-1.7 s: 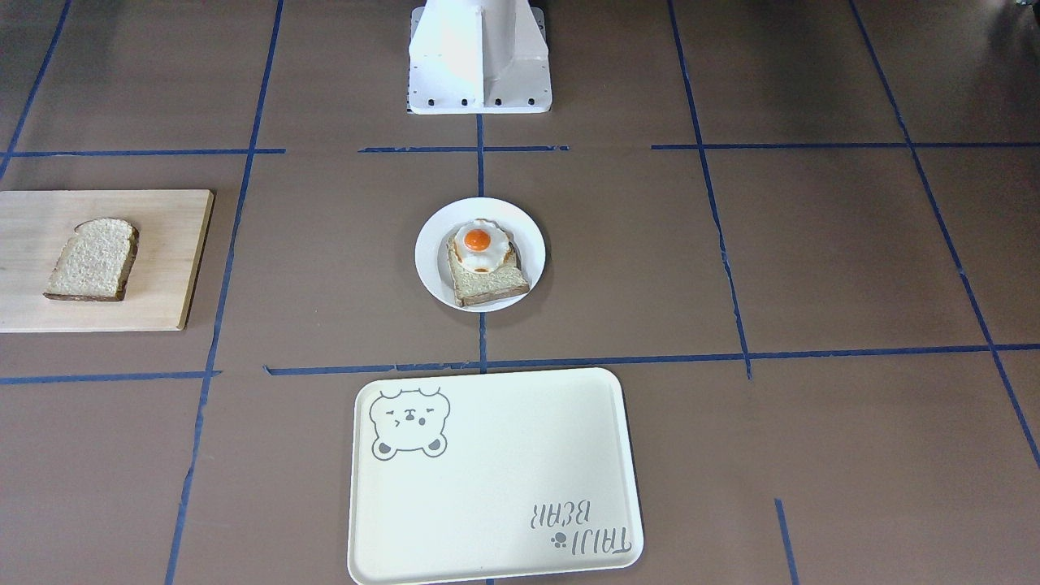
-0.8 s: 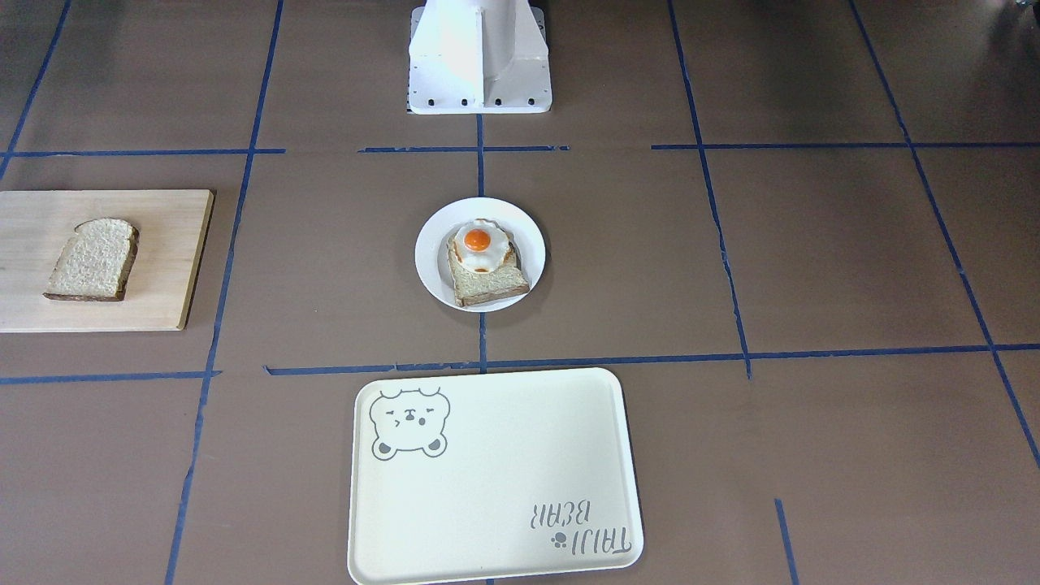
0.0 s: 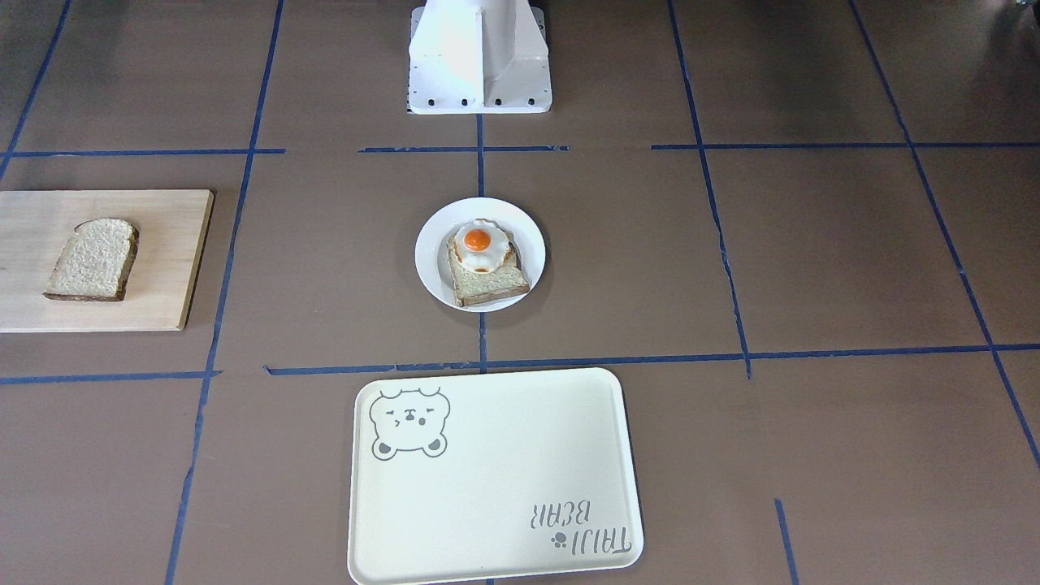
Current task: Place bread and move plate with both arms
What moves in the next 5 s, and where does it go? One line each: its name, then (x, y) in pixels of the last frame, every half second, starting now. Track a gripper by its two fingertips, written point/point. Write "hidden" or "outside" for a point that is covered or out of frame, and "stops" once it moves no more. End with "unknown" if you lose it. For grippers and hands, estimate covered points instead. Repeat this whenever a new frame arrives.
robot's right gripper: outside outside outside (32, 244)/outside (65, 253)/(11, 255) (79, 252)/(25, 255) (84, 252)/(36, 255) (82, 253)/(37, 255) (85, 256)/(40, 258) (79, 259)/(49, 260) (71, 260)/(64, 260)

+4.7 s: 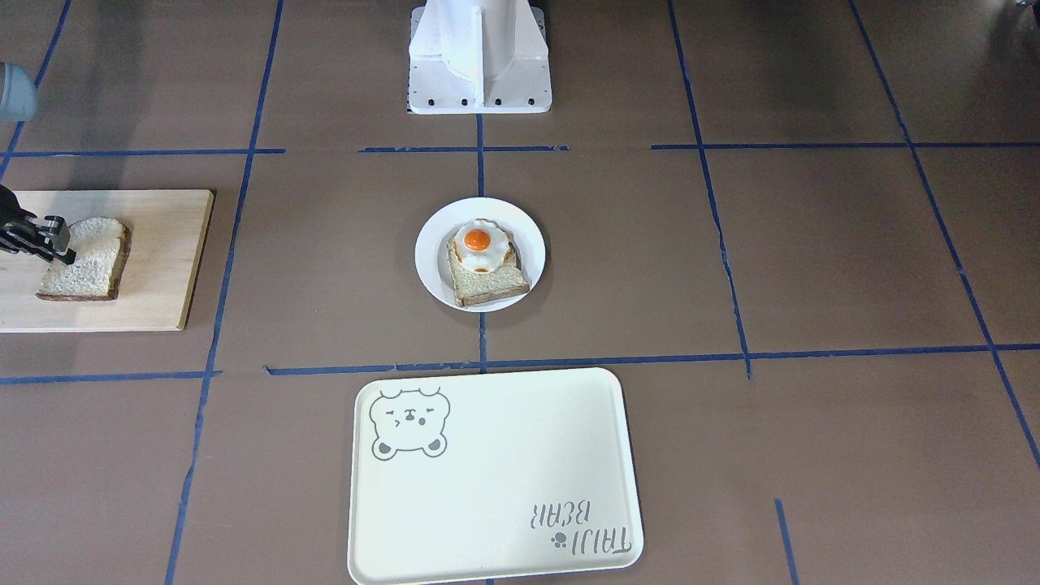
plain bread slice: (86, 260) (91, 260) (121, 253) (156, 244) (300, 227) (420, 219) (452, 236) (483, 252) stops
robot's right gripper: (73, 260)/(60, 261) (71, 259)/(67, 259) (87, 243)/(82, 244) (126, 232)/(122, 233) (260, 219)/(257, 221) (412, 202)/(409, 204) (458, 226)/(455, 228) (460, 242)/(457, 244) (459, 246)/(456, 247) (460, 248)/(450, 252) (468, 250)/(424, 264)

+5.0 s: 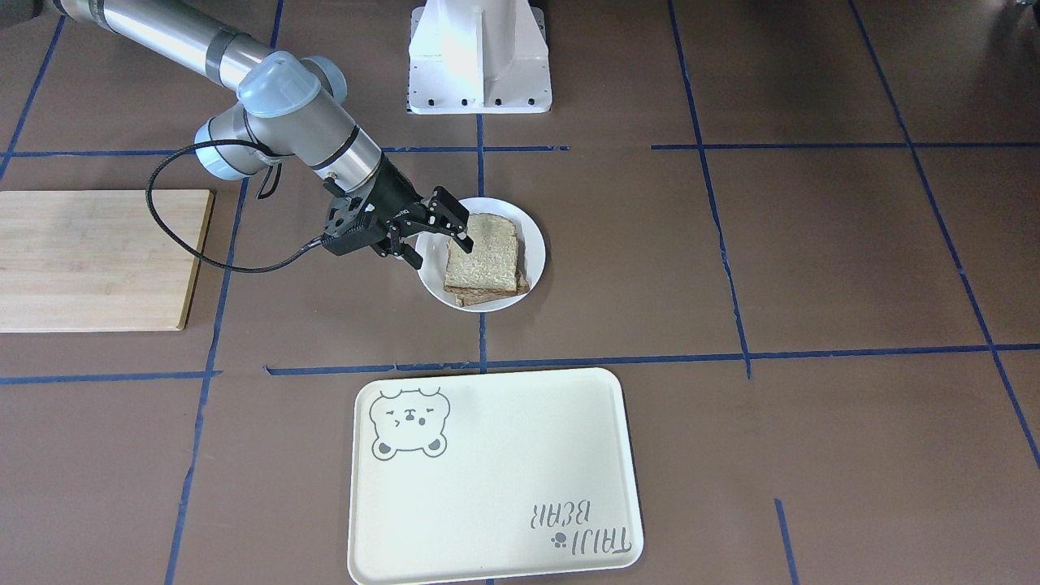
robot's left gripper: outside outside (998, 194)/(949, 185) (882, 230)/(837, 222) (777, 266)/(745, 259) (666, 263)/(641, 258) (588, 248)/(573, 245) (553, 236)/(537, 232) (542, 237)/(528, 233) (543, 241)/(528, 237) (532, 246)/(519, 243)
robot's right gripper: (468, 250)/(424, 264) (423, 274)/(372, 284) (349, 267)/(284, 275) (246, 253)/(170, 263) (140, 253)/(54, 268) (75, 237)/outside (66, 239)/outside stops

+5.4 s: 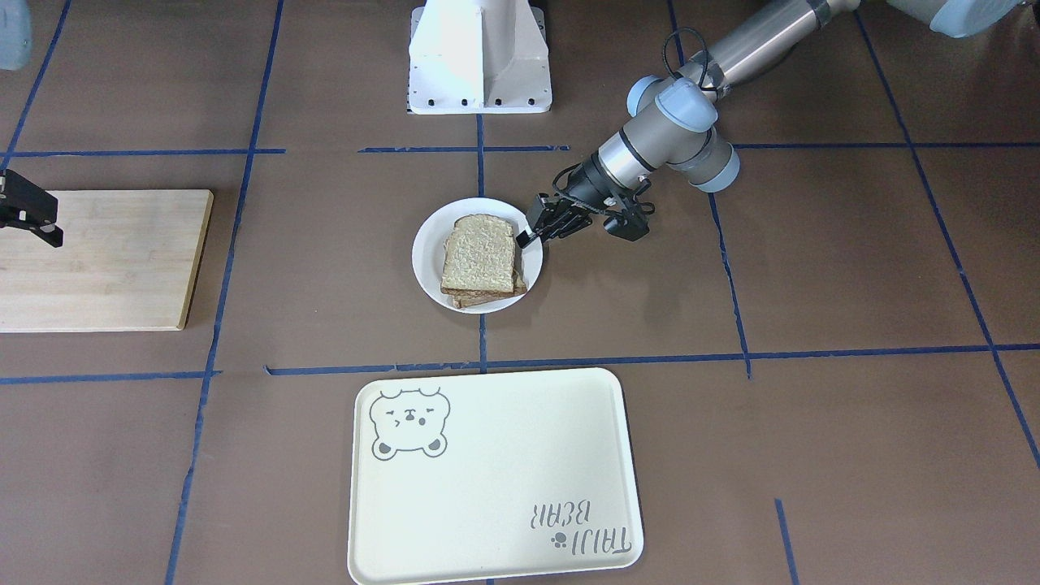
plain bread slice: (479, 255) (466, 266) (452, 276) (461, 323) (493, 408) (517, 471) stops
round white plate: (476, 255) (462, 262) (449, 269) (456, 314) (485, 396) (505, 458) (505, 465) stops
bread slice with egg topping: (483, 270) (471, 279) (459, 289) (468, 333) (499, 413) (521, 473) (520, 480) stops
robot's left gripper: (527, 247)/(517, 244) (516, 243)/(514, 243) (496, 242)/(495, 242) (498, 272)/(497, 272) (513, 364)/(512, 365) (536, 414)/(536, 415) (531, 418)/(527, 423) (580, 396)/(563, 412) (694, 355)/(665, 374) (929, 311)/(888, 319) outside
robot's right gripper: (59, 240)/outside (40, 241)/outside (26, 237)/outside (3, 236)/outside outside outside outside outside outside outside outside

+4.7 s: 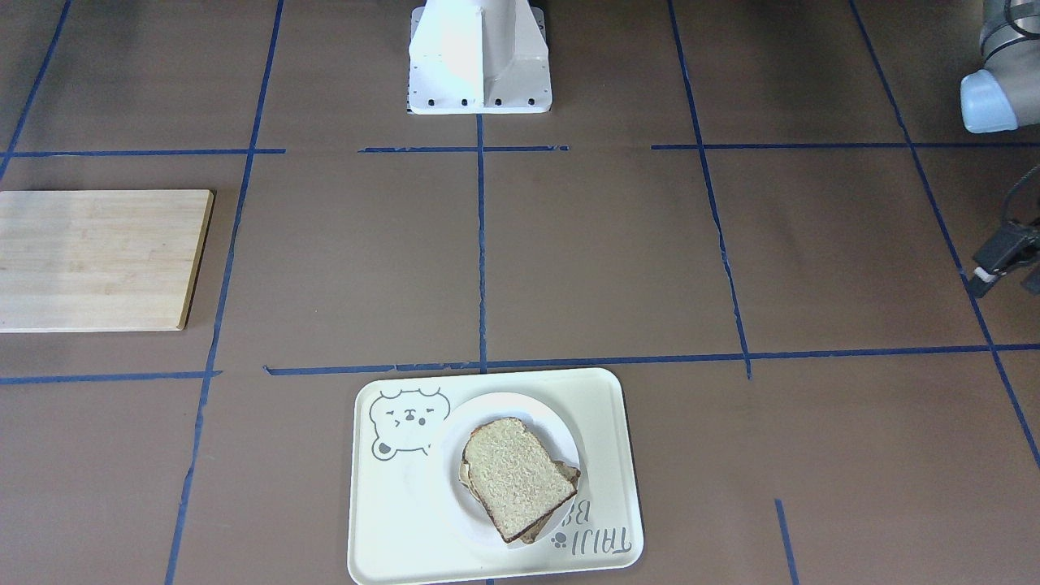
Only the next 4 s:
robot's left gripper: (1023, 292)/(972, 294) outside outside outside outside outside stops

